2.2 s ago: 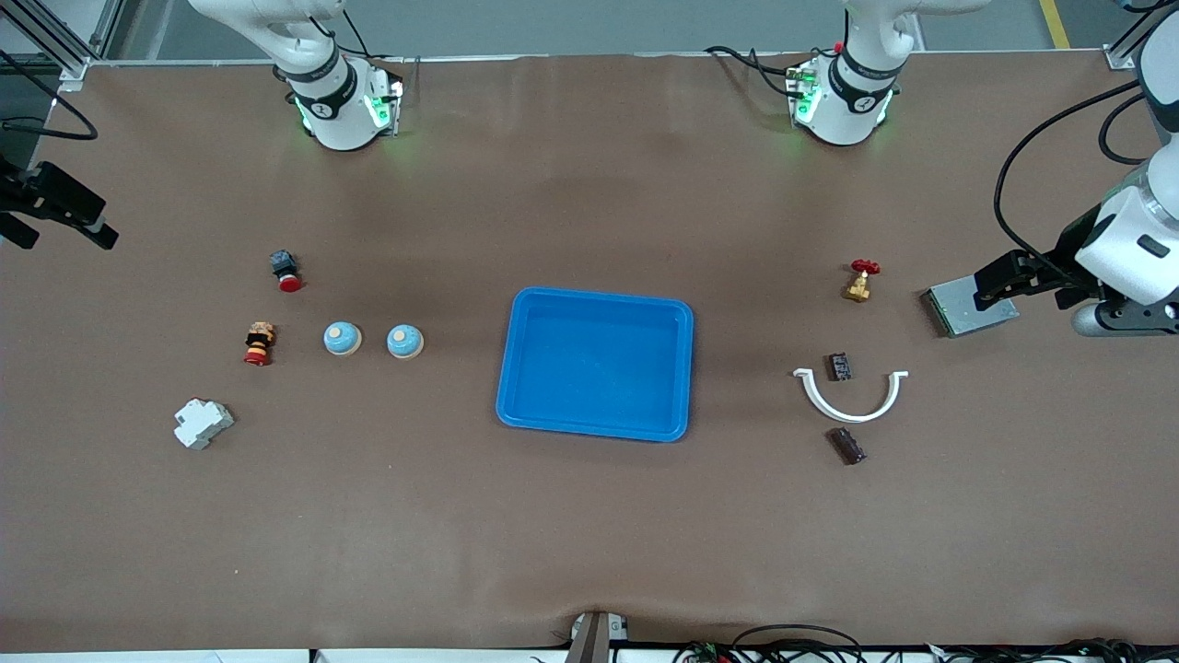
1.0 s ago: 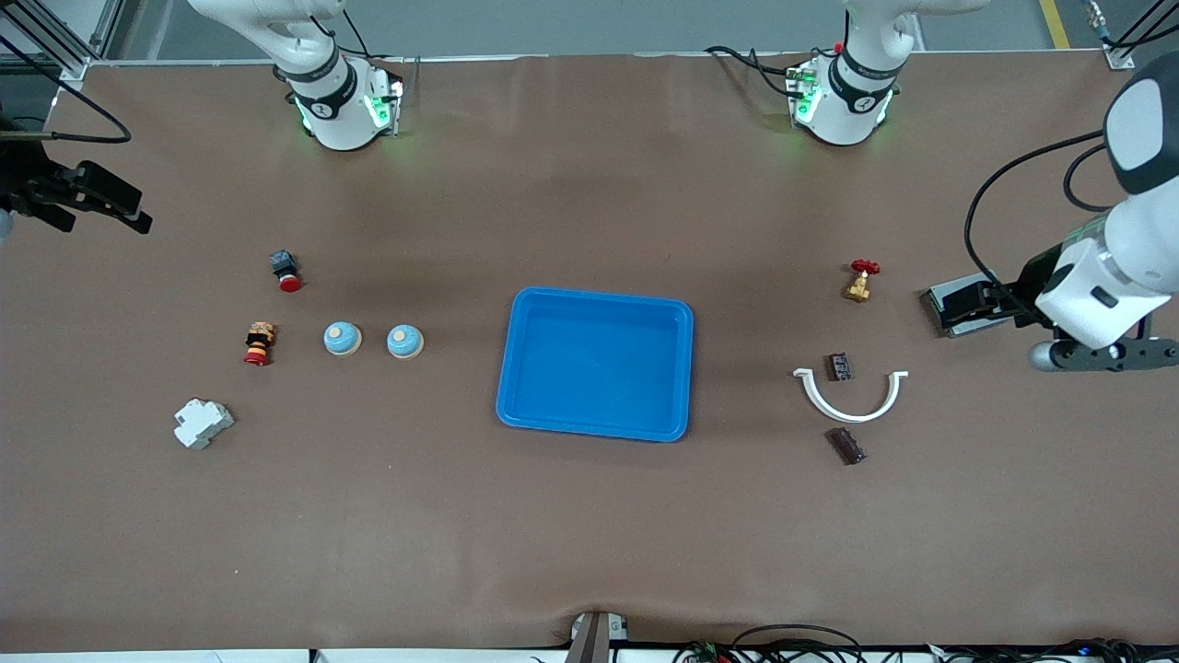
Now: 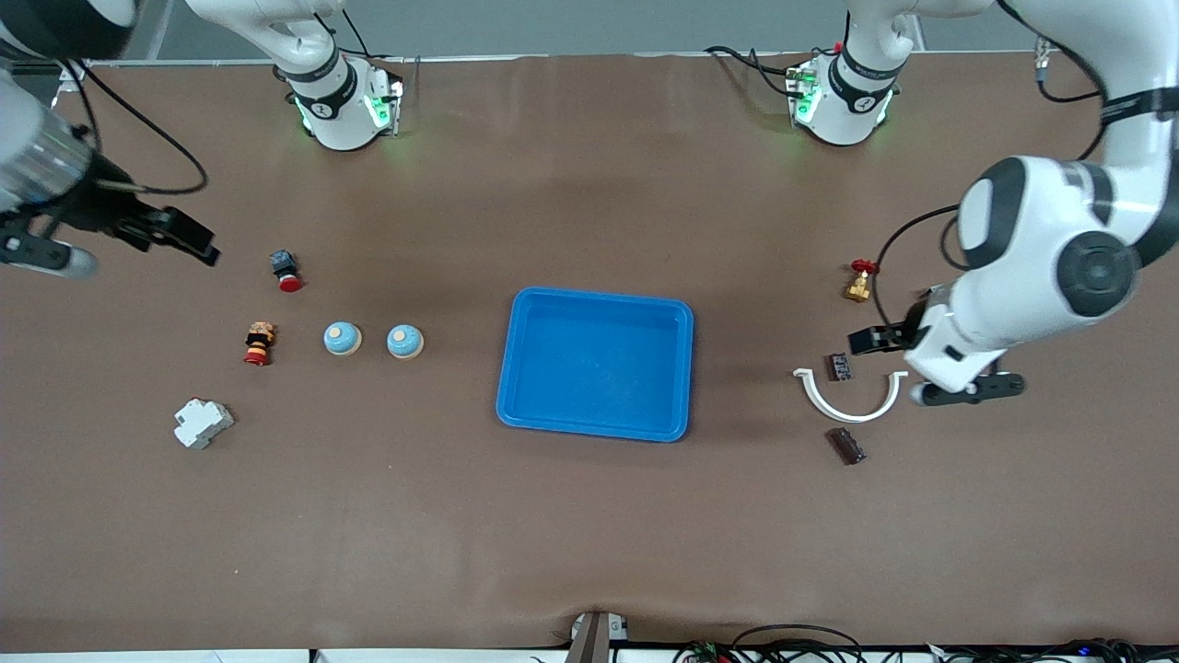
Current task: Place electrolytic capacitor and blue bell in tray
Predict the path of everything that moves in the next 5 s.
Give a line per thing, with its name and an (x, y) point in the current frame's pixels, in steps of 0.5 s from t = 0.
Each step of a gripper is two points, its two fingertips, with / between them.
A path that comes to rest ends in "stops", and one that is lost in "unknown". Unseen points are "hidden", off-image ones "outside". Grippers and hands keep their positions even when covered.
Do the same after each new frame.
blue bell: (405, 341) (405, 341) (405, 341) (405, 341) (405, 341) (405, 341) (427, 339) (457, 337) (508, 324) (539, 327) (556, 334)
black electrolytic capacitor: (840, 367) (840, 367) (840, 367) (840, 367) hidden (834, 365) (832, 365) (830, 365) (818, 372) (758, 368) (686, 358)
robot's left gripper: (854, 349)/(911, 342) (830, 351)/(885, 345) (823, 347)/(874, 345) (819, 354)/(869, 353) (811, 357)/(859, 358) (822, 360)/(871, 361) (815, 364)/(863, 366) (828, 368)/(845, 368) (821, 372)/(838, 372) (761, 380)/(778, 374) (684, 354)/(700, 345)
robot's right gripper: (157, 247)/(218, 261) (274, 280)/(323, 301) (318, 305)/(363, 325) (379, 331)/(417, 352) (379, 332)/(418, 353) (379, 331)/(417, 352) (389, 340)/(414, 354) (433, 330)/(458, 350) (496, 312)/(519, 335) (532, 306)/(553, 330) (544, 321)/(563, 344)

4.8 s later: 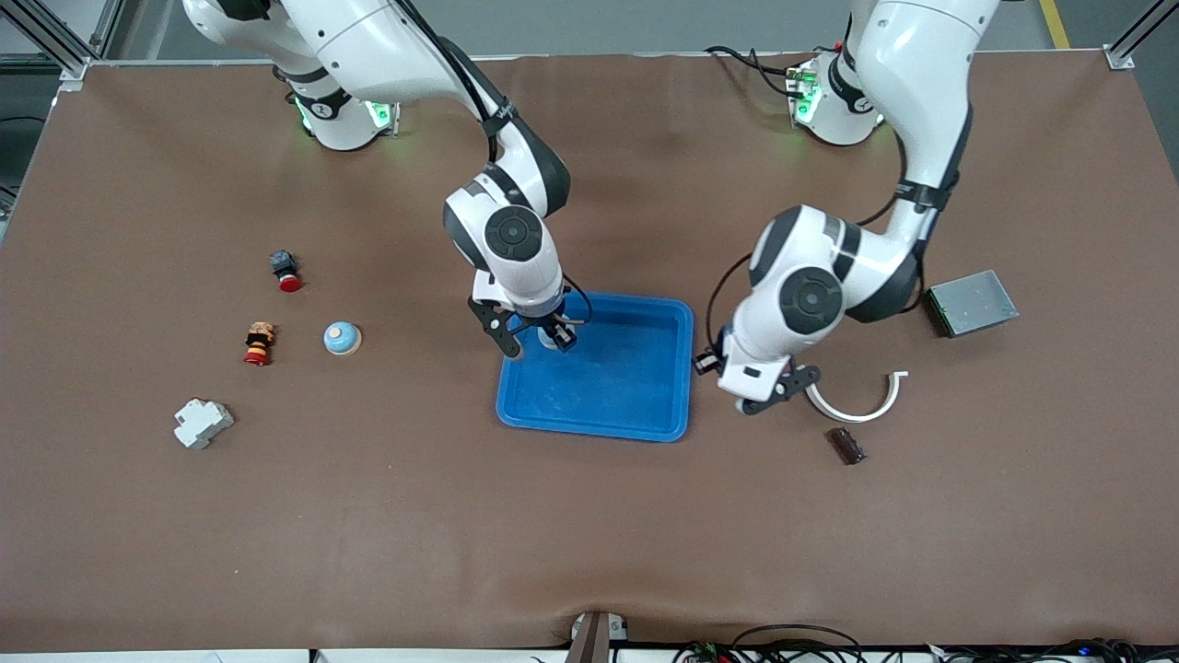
black electrolytic capacitor: (709, 363) (641, 350) (628, 350) hidden hidden hidden hidden (648, 339) stops
robot's left gripper: (709, 364)/(725, 355) (649, 346)/(664, 336) (637, 343)/(651, 334) (638, 342)/(652, 333) (640, 342)/(653, 332) (630, 345)/(659, 326) (640, 359)/(680, 334) (744, 399)/(792, 378) (845, 427)/(892, 407) (836, 457)/(880, 437) (821, 465)/(862, 443)
robot's right gripper: (542, 319)/(561, 343) (545, 321)/(564, 345) (545, 325)/(563, 348) (537, 320)/(565, 354) (468, 316)/(506, 352) (364, 299)/(412, 330) (326, 292)/(373, 313) (301, 301)/(345, 318) (302, 326)/(343, 341) stops

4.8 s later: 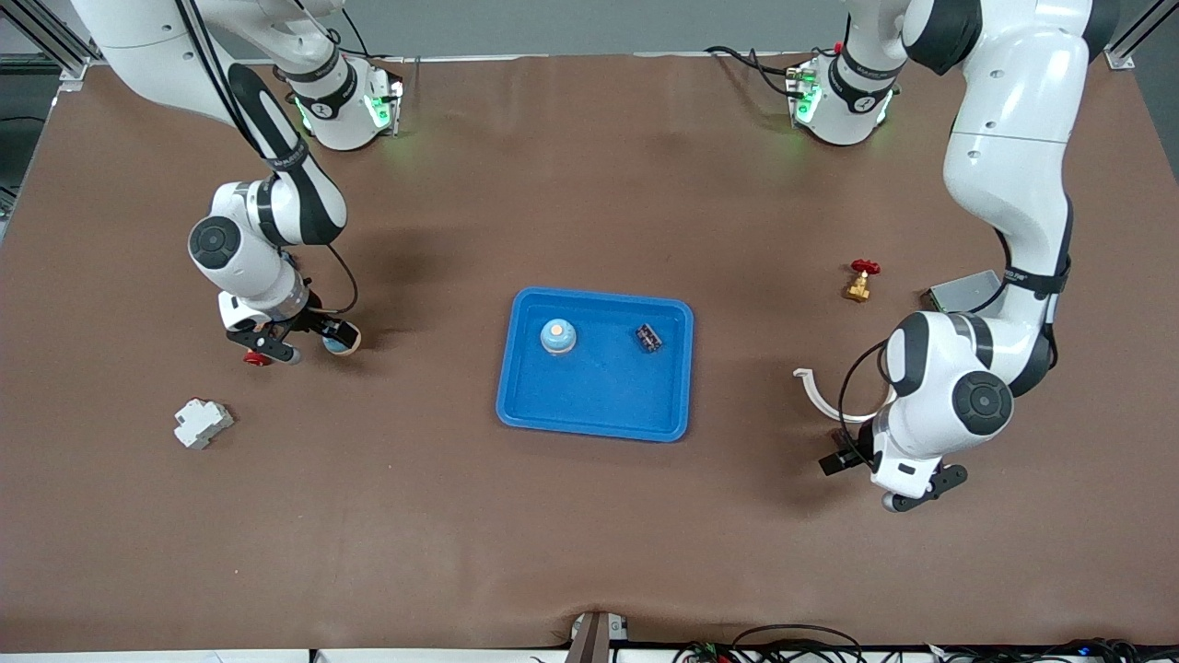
blue bell: (343, 339) (340, 339) (344, 341) (398, 349) (489, 356) (536, 370) (544, 377) stops
dark brown electrolytic capacitor: (847, 446) (845, 447) (843, 448) (841, 452) (806, 432) (721, 404) (663, 393) (647, 394) stops
robot's left gripper: (827, 465)/(869, 444) (820, 464)/(861, 443) (830, 459)/(848, 450) (836, 464)/(849, 457) (813, 441)/(826, 431) (710, 412)/(722, 400) (651, 400)/(662, 388) (642, 395)/(653, 384) (644, 402)/(654, 391) (643, 405)/(656, 392) (641, 425)/(673, 389)
robot's right gripper: (308, 328)/(348, 343) (314, 328)/(352, 342) (323, 335)/(350, 345) (385, 342)/(410, 358) (485, 340)/(507, 363) (532, 356)/(552, 379) (534, 362)/(555, 386) (532, 365)/(552, 388) (539, 371)/(559, 393) (534, 371)/(558, 399) (522, 363)/(553, 399)

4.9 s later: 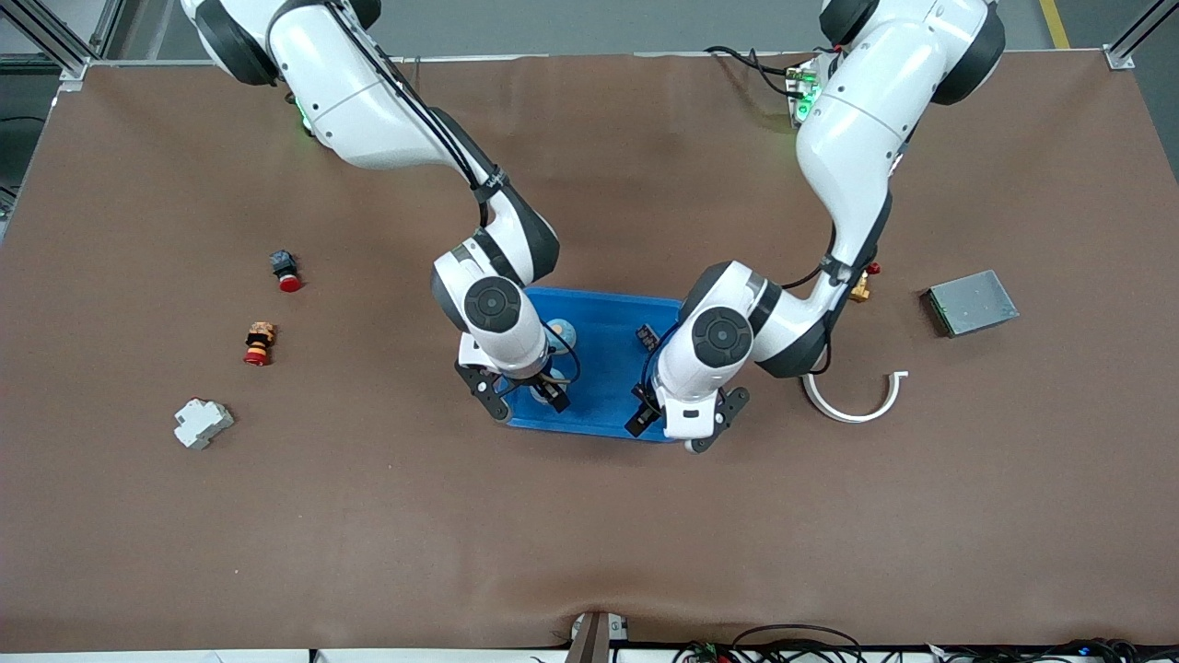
robot's left gripper: (636, 423)/(666, 390) (720, 409)/(763, 374) (866, 361)/(923, 341) (961, 349)/(1022, 340) (967, 337)/(1029, 330) (962, 329)/(1026, 323) (940, 327)/(1006, 323) (954, 320)/(1022, 316) (976, 301)/(1047, 297) (979, 312)/(1051, 308) (978, 310)/(1050, 306)
robot's right gripper: (526, 366)/(556, 402) (466, 361)/(505, 397) (329, 349)/(380, 381) (226, 323)/(286, 344) (120, 289)/(189, 294) (77, 263)/(152, 264) (67, 219)/(143, 221) (65, 204)/(140, 207) (57, 208)/(132, 212) (46, 209)/(120, 213) (42, 209)/(116, 214)

